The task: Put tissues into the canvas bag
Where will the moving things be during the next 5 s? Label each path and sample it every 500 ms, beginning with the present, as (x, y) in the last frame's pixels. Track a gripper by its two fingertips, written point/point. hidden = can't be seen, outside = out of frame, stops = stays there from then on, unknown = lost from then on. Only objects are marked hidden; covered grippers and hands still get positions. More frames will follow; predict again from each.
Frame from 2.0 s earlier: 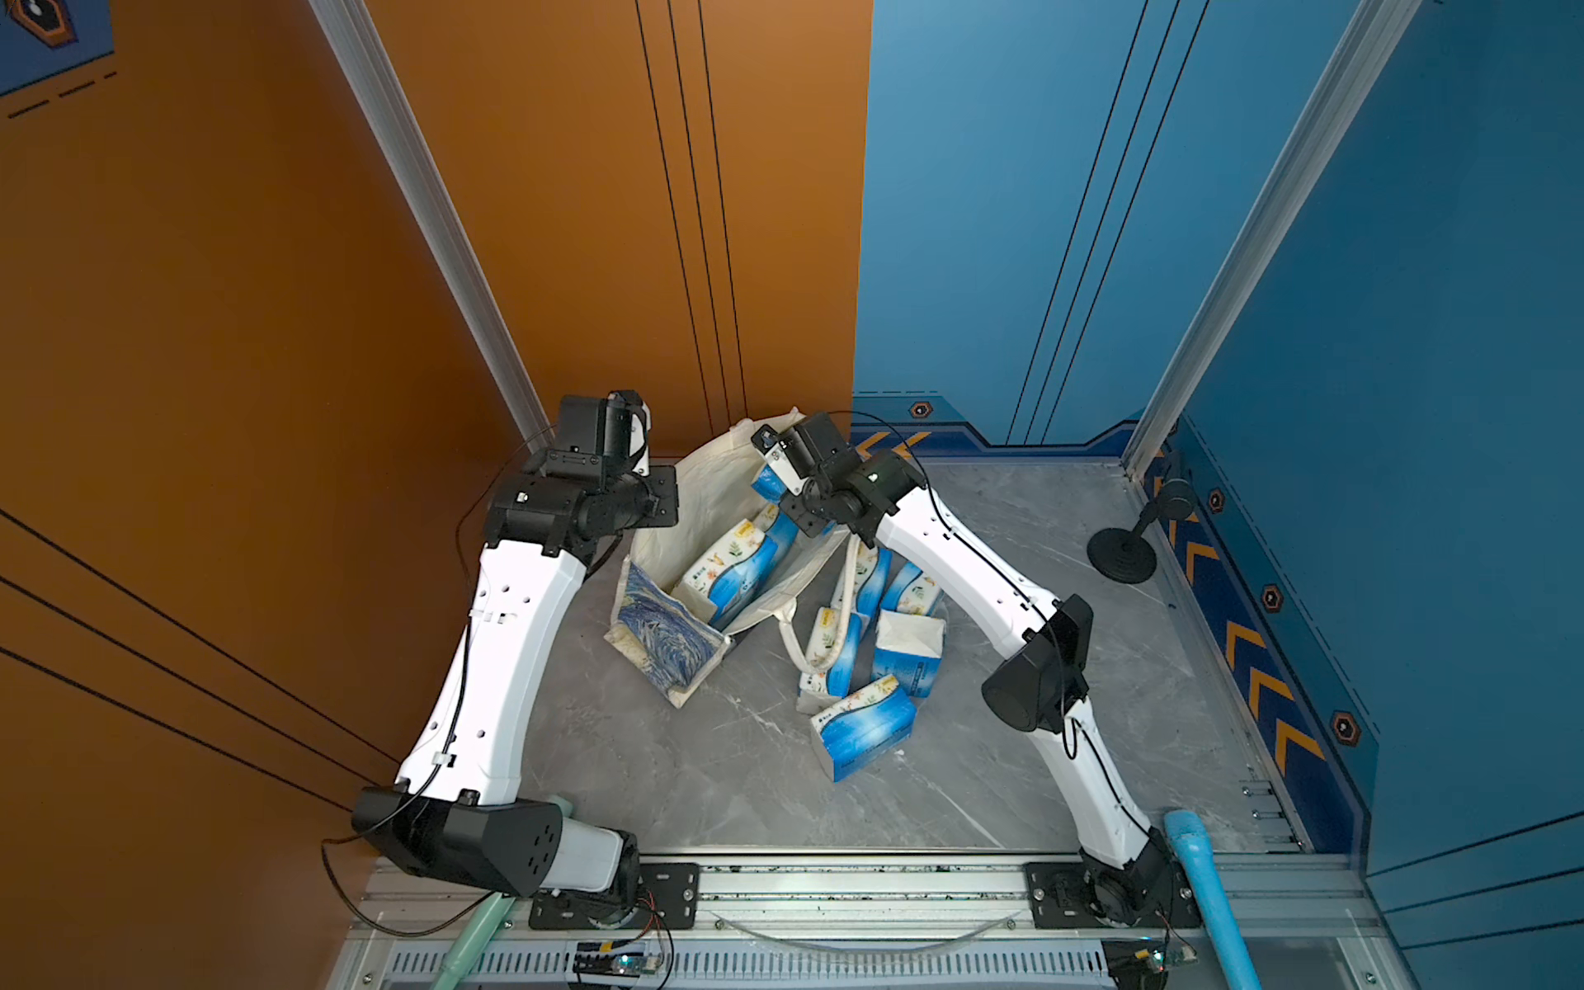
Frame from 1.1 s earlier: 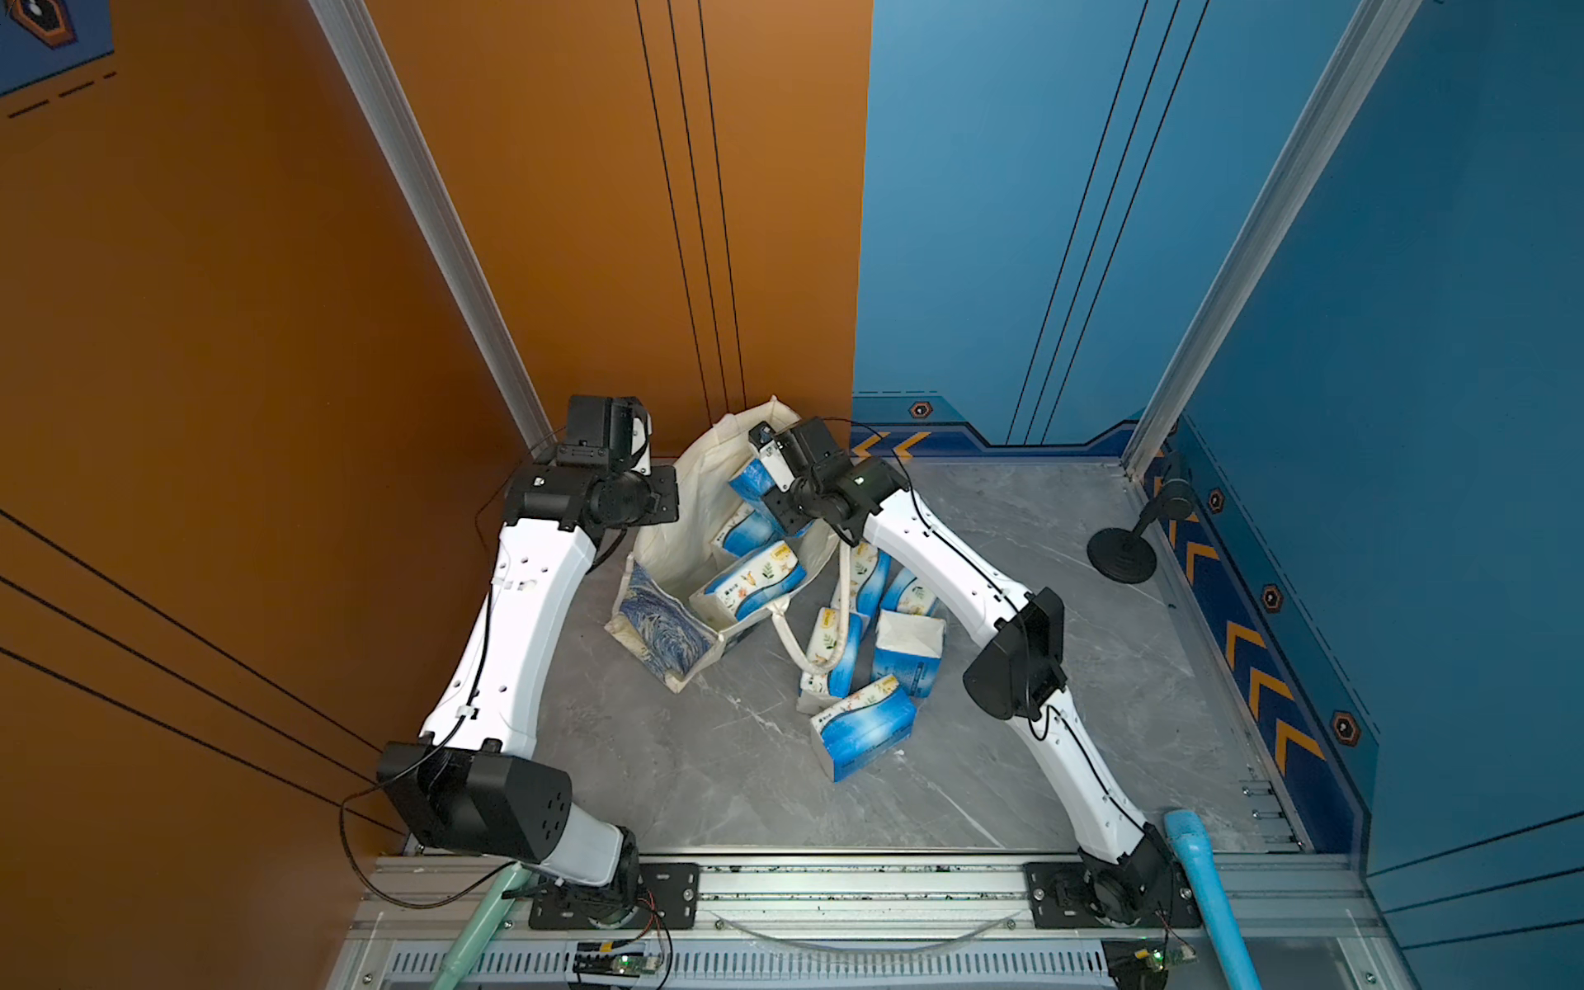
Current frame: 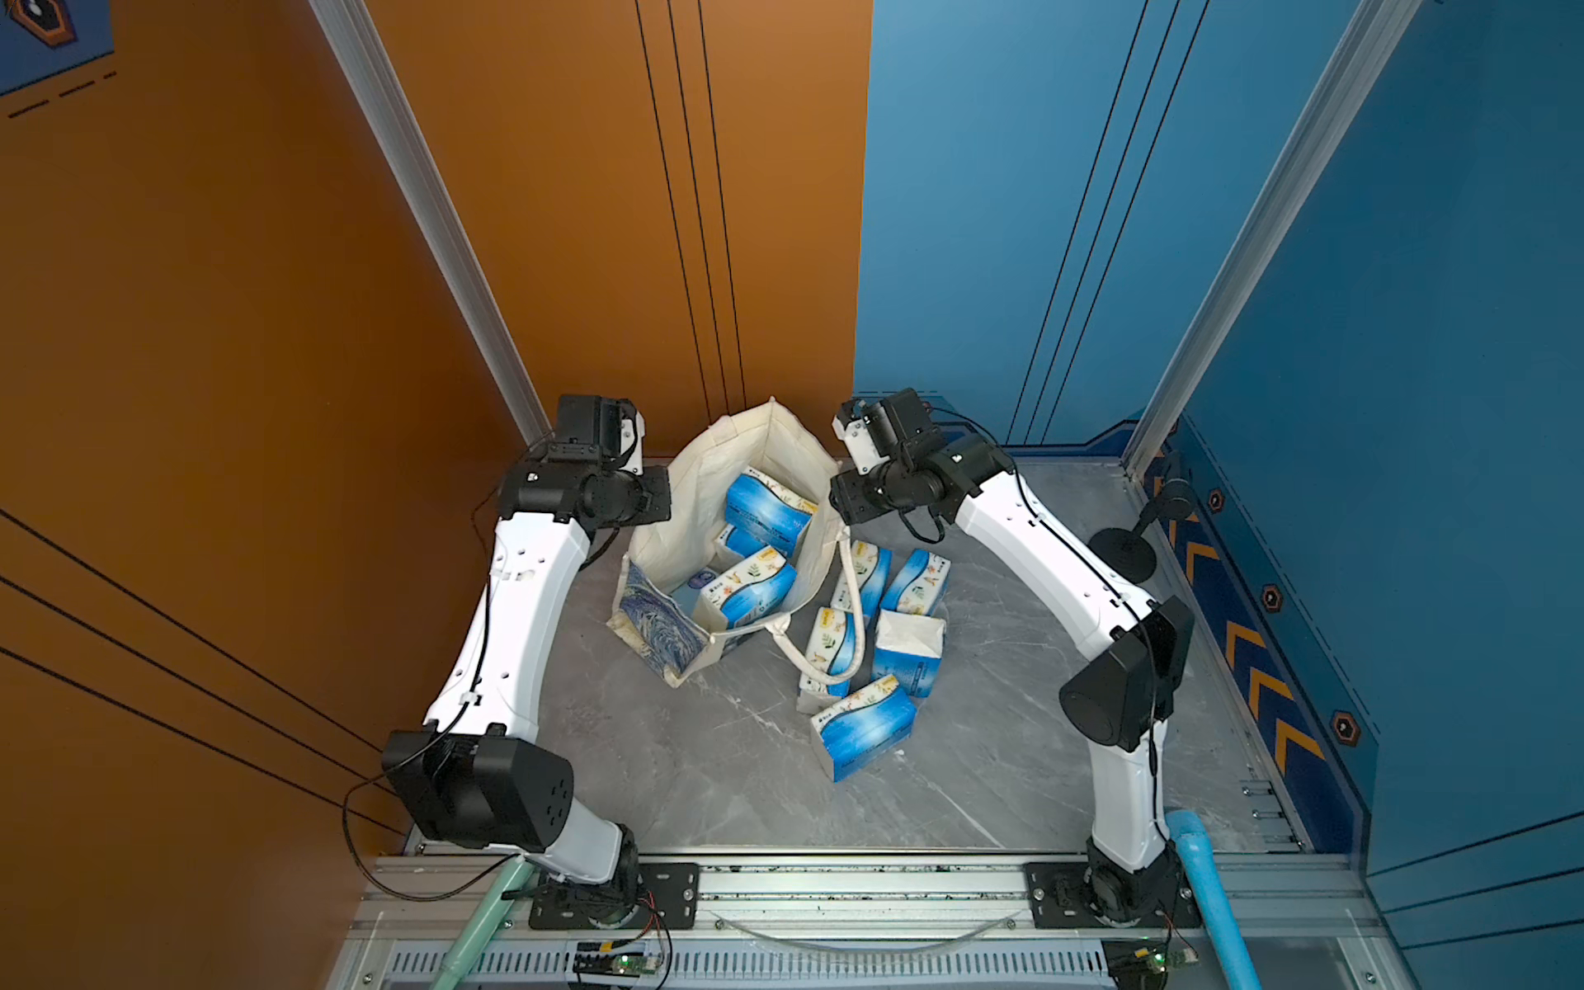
blue tissue pack: (752, 542) (752, 542) (777, 554) stops
robot's left gripper: (655, 499)/(657, 499) (656, 500)/(658, 500) (660, 498)/(662, 498) (642, 474)/(668, 475) (680, 455)/(709, 460) (849, 623)/(877, 656) (870, 687)/(902, 734) (855, 699)/(890, 742) stops
robot's right gripper: (832, 500)/(866, 487) (837, 509)/(838, 509) (830, 516)/(831, 515) (852, 512)/(868, 507) (858, 510)/(899, 499) (974, 533)/(1018, 540) (972, 544)/(1015, 550) (980, 544)/(1023, 551) stops

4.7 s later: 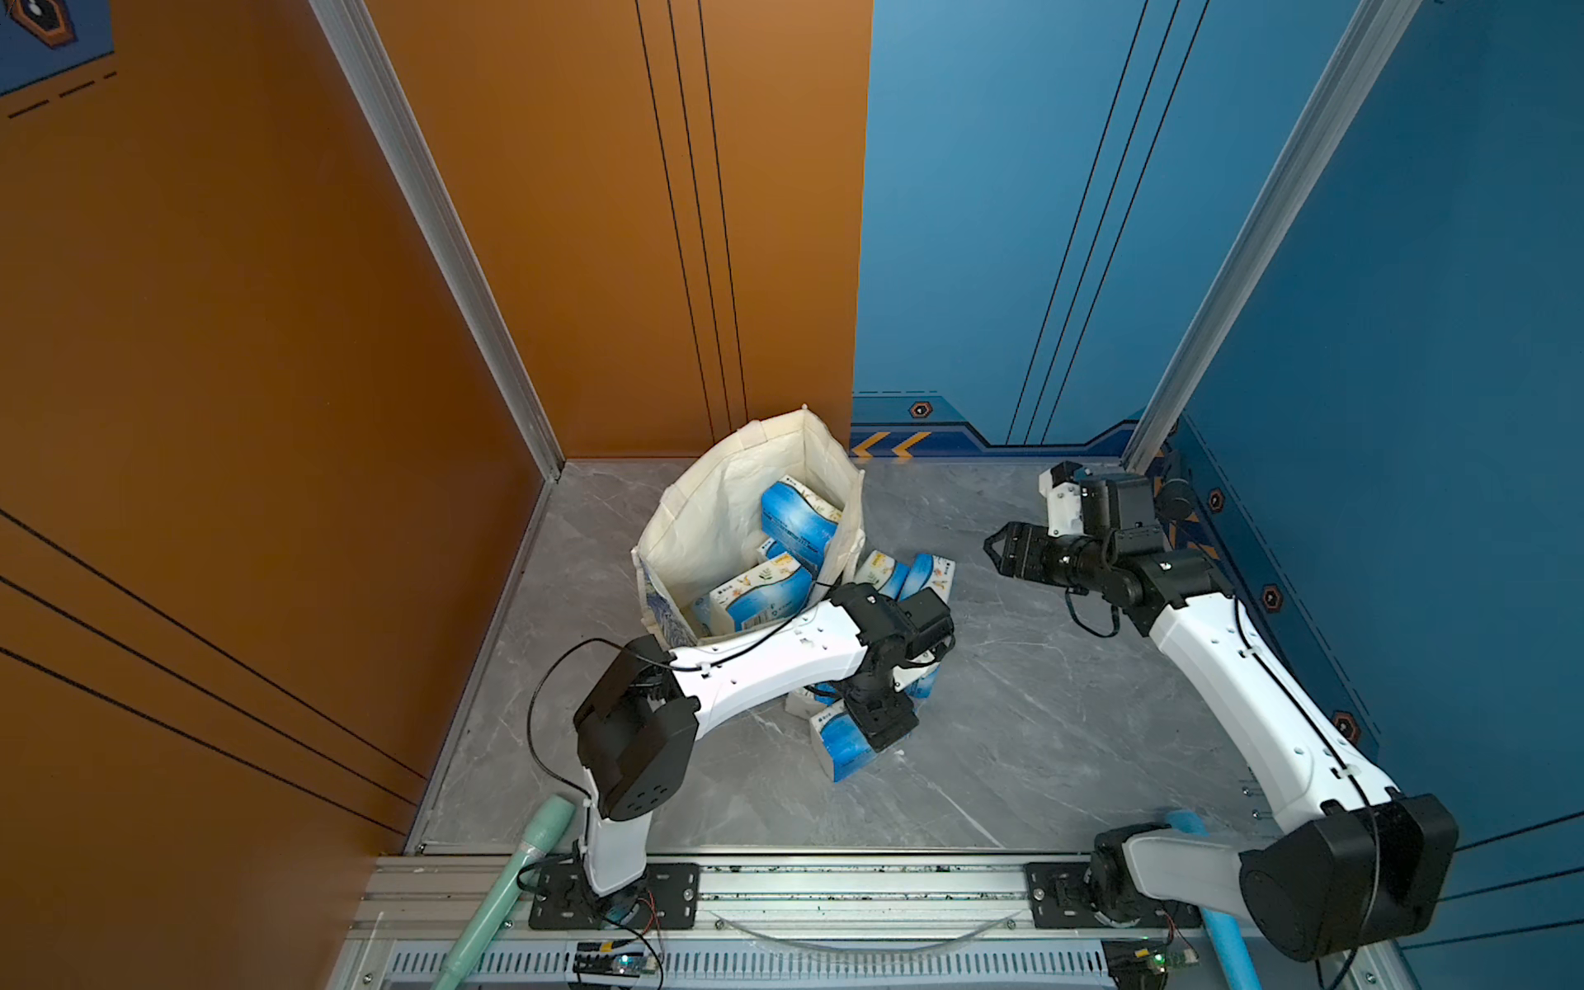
blue tissue pack: (864, 725) (865, 735) (872, 731) (849, 636) (789, 499) (753, 541) (748, 556) stops
robot's left gripper: (852, 694)/(886, 741) (855, 702)/(884, 744) (865, 721)/(879, 739) (876, 635)/(892, 655) (757, 484)/(783, 495) (727, 515)/(749, 528) (721, 523)/(740, 537) (716, 532)/(746, 557) (715, 512)/(757, 535) (733, 493)/(776, 510) (854, 635)/(891, 674)
robot's right gripper: (986, 545)/(1028, 553) (988, 545)/(1030, 554) (992, 542)/(1034, 551) (992, 541)/(1034, 550) (984, 543)/(1026, 550) (970, 551)/(1011, 557) (947, 561)/(988, 565) (947, 562)/(988, 564) (945, 568)/(987, 569) (928, 598)/(970, 589) (964, 577)/(1010, 577)

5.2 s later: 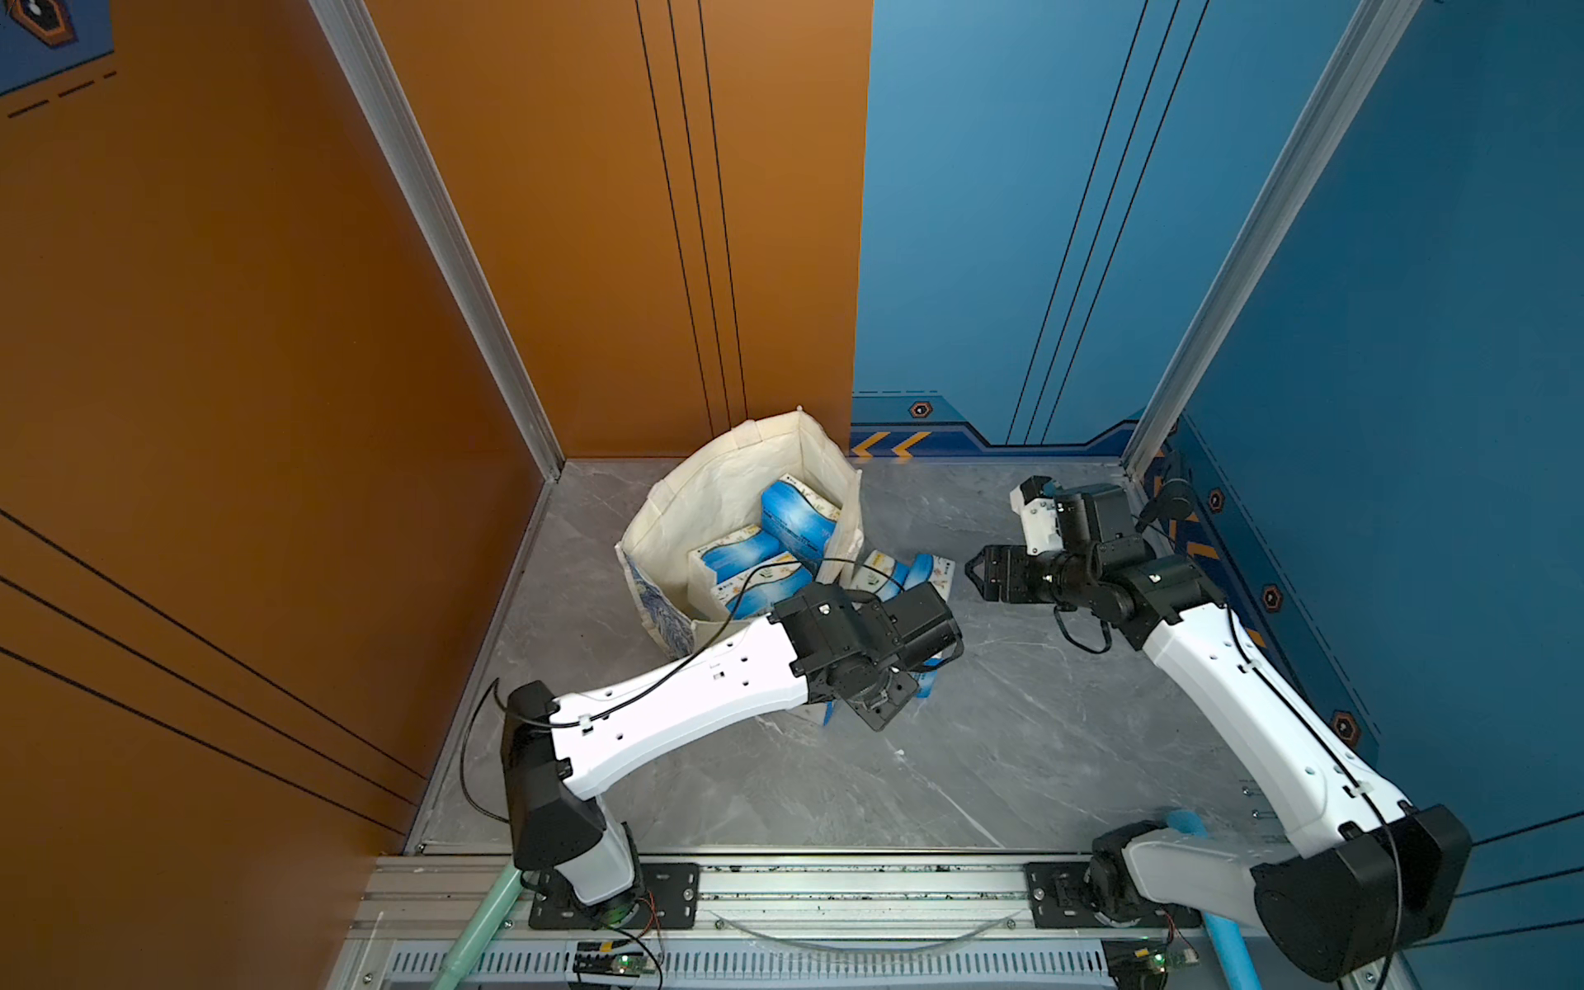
blue tissue pack: (827, 668) (827, 668) hidden hidden hidden hidden (827, 683) (826, 595) (824, 508) (788, 516) (762, 540)
robot's left gripper: (853, 663)/(888, 696) (810, 720)/(851, 752) (781, 701)/(830, 726) (789, 684)/(841, 705) (785, 686)/(840, 709) (799, 689)/(840, 710) (818, 707)/(843, 721) (807, 718)/(834, 733) (825, 569)/(856, 588) (724, 530)/(756, 540) (723, 546)/(754, 563)

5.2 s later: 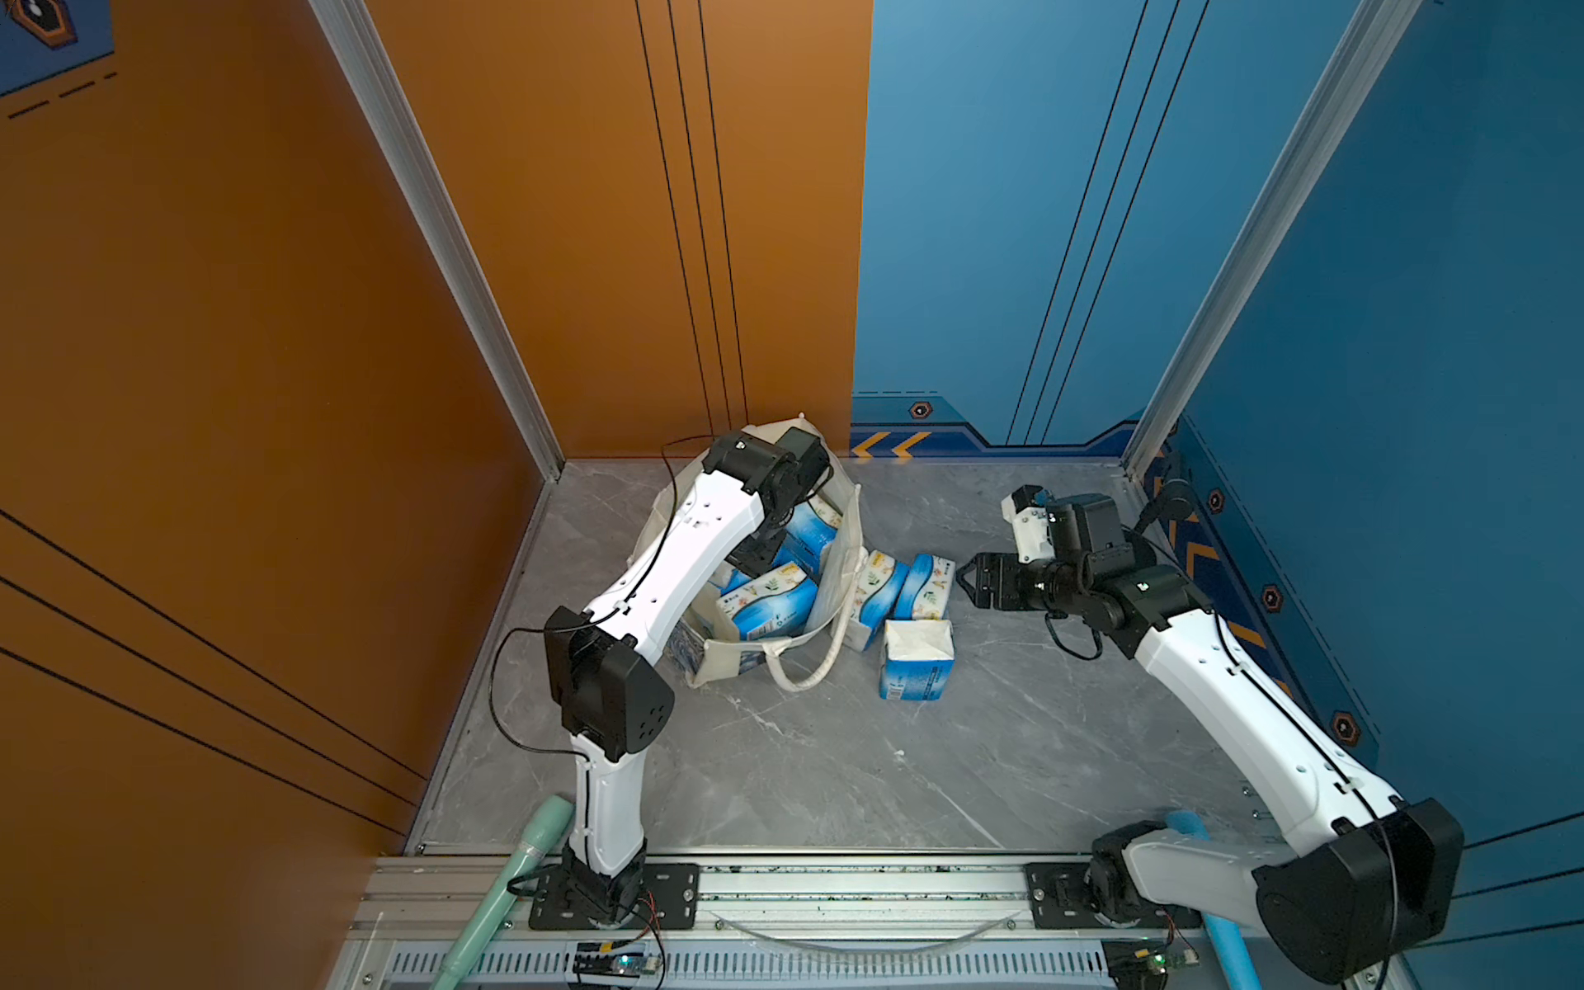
blue tissue pack: (916, 658) (916, 658) (916, 658) (916, 658) (916, 658) (916, 658) (916, 658) (915, 658) (905, 660) (891, 664) (884, 664)
robot's left gripper: (705, 543)/(737, 562) (718, 536)/(760, 561) (733, 518)/(783, 536) (771, 528)/(793, 534) (728, 544)/(751, 553) (727, 549)/(761, 561) (738, 504)/(777, 517) (741, 587)/(784, 600) (731, 582)/(776, 591) (721, 585)/(767, 592) (711, 589)/(758, 595)
robot's right gripper: (958, 576)/(1003, 577) (953, 579)/(998, 579) (950, 580)/(995, 580) (942, 583)/(986, 581) (922, 591)/(967, 586) (910, 620)/(955, 609) (908, 630)/(957, 616) (909, 643)/(961, 633) (898, 660)/(947, 656) (870, 687)/(917, 682) (900, 685)/(952, 664)

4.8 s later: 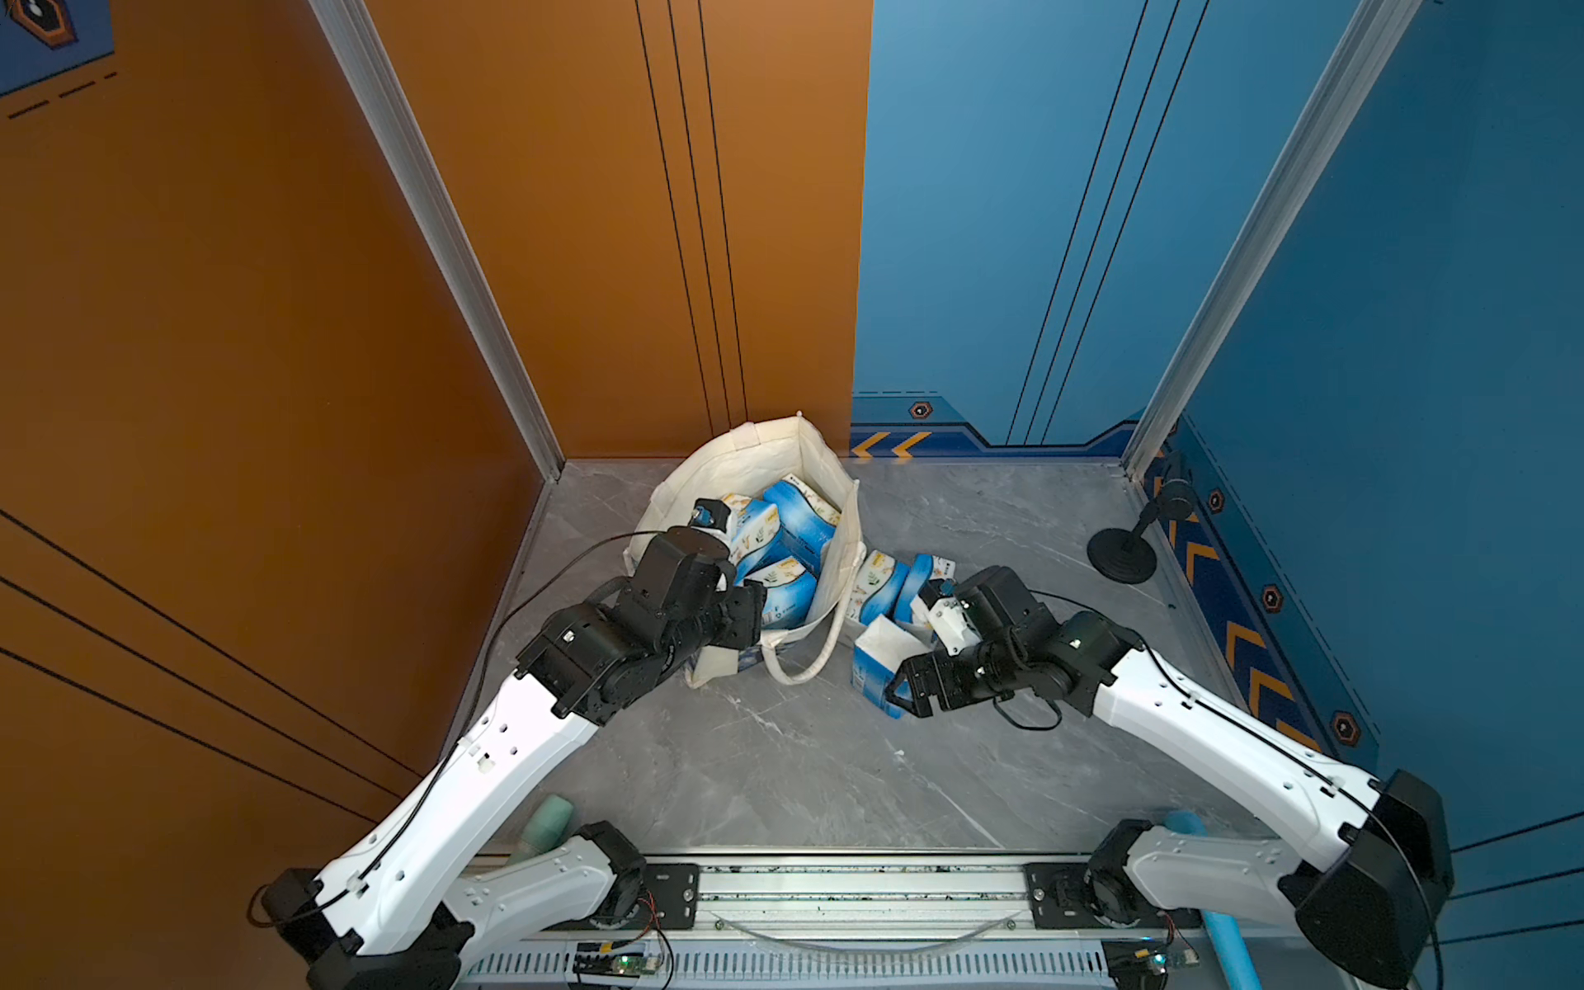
blue tissue pack: (886, 666) (880, 661) (876, 658) (876, 660) (891, 633) (869, 549) (812, 515) (772, 559) (765, 561) (773, 560) (781, 556)
robot's left gripper: (718, 588)/(764, 594) (707, 586)/(755, 590) (700, 584)/(750, 588) (701, 576)/(752, 580) (701, 539)/(753, 544) (654, 545)/(702, 546) (640, 533)/(688, 533) stops
robot's right gripper: (888, 695)/(937, 683) (883, 684)/(933, 654) (868, 674)/(917, 637) (866, 678)/(908, 641) (888, 657)/(909, 641) (940, 540)/(969, 525) (801, 525)/(823, 509) (765, 572)/(784, 556) (767, 559)/(789, 547) (772, 558)/(817, 531) (772, 537)/(822, 508)

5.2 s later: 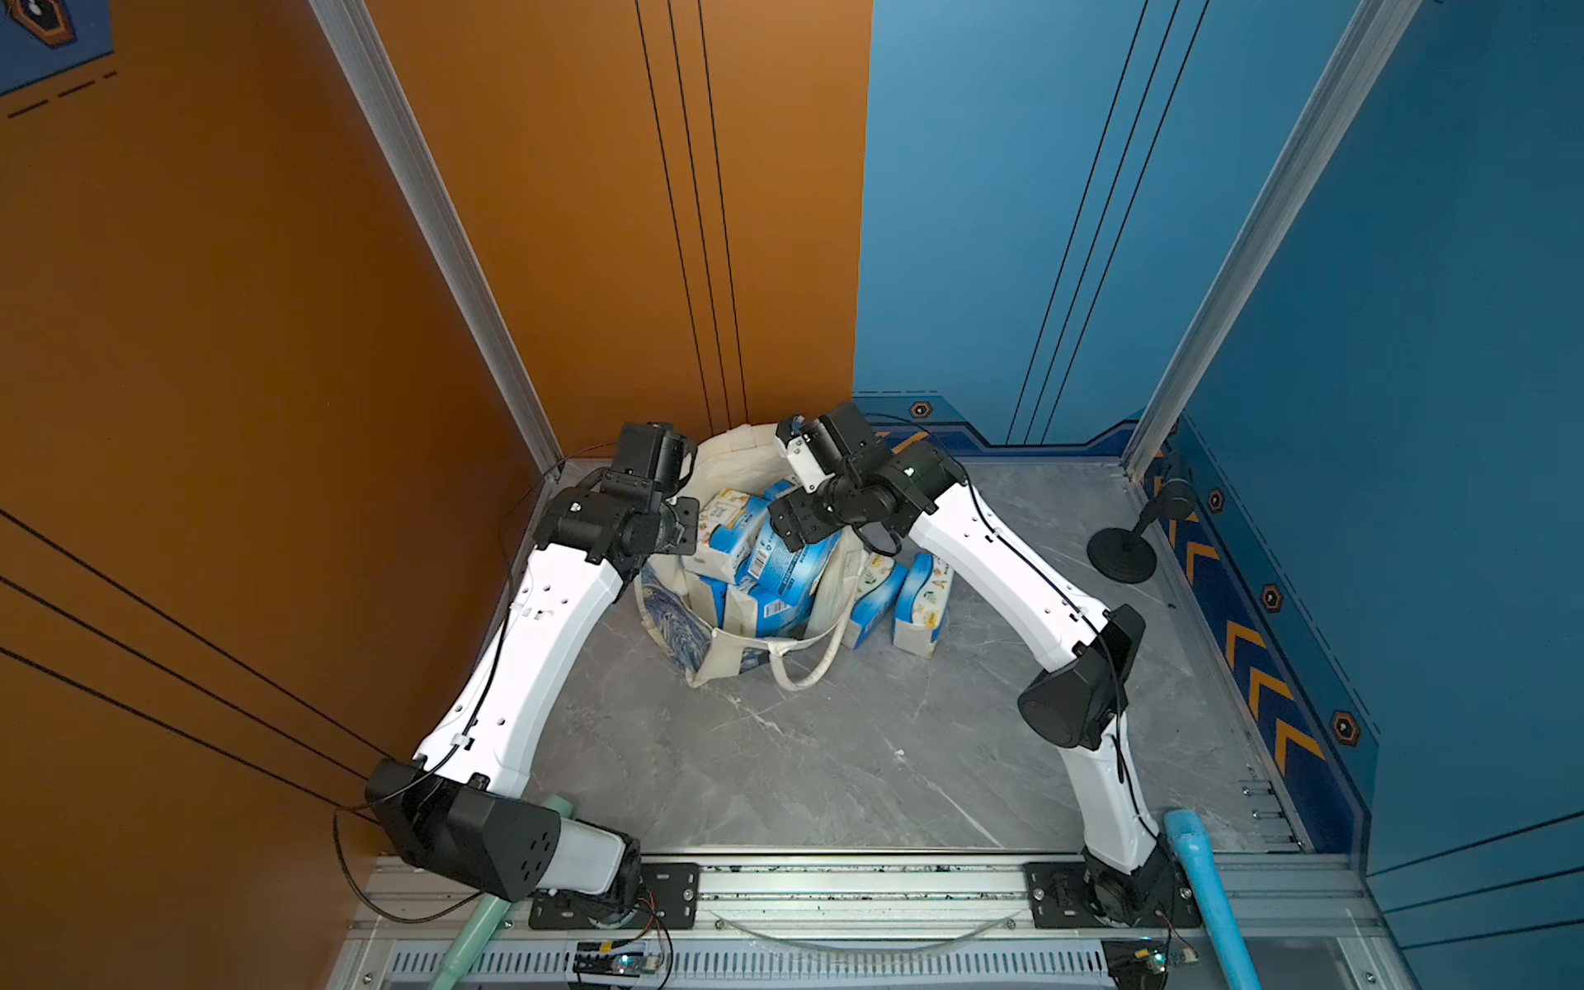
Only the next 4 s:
cream canvas bag: (745, 552) (745, 552) (745, 552) (751, 549) (752, 554) (756, 567) (767, 574) stops
blue tissue pack: (762, 606) (762, 606) (762, 606) (763, 606) (766, 603) (776, 600) (785, 607) (791, 617) (792, 619)
blue tissue pack: (785, 554) (790, 549) (792, 547) (795, 551) (801, 551) (810, 546) (817, 549) stops
blue tissue pack: (874, 596) (874, 596) (874, 596) (874, 596) (879, 610) (887, 640) (890, 652) stops
blue tissue pack: (923, 604) (923, 604) (923, 604) (923, 604) (936, 609) (954, 618) stops
robot's left gripper: (645, 520)/(682, 523) (649, 516)/(684, 519) (712, 503)/(733, 507) (771, 515)/(784, 519) (807, 530)/(817, 534) (818, 541)/(824, 544) (781, 563)/(791, 566) (654, 501)/(700, 504) (654, 509)/(694, 510)
robot's right gripper: (775, 525)/(826, 497) (820, 491)/(870, 467) (868, 527)/(896, 518) (855, 535)/(868, 531) (853, 537)/(854, 537) (857, 533)/(858, 533) (889, 559)/(890, 559) stops

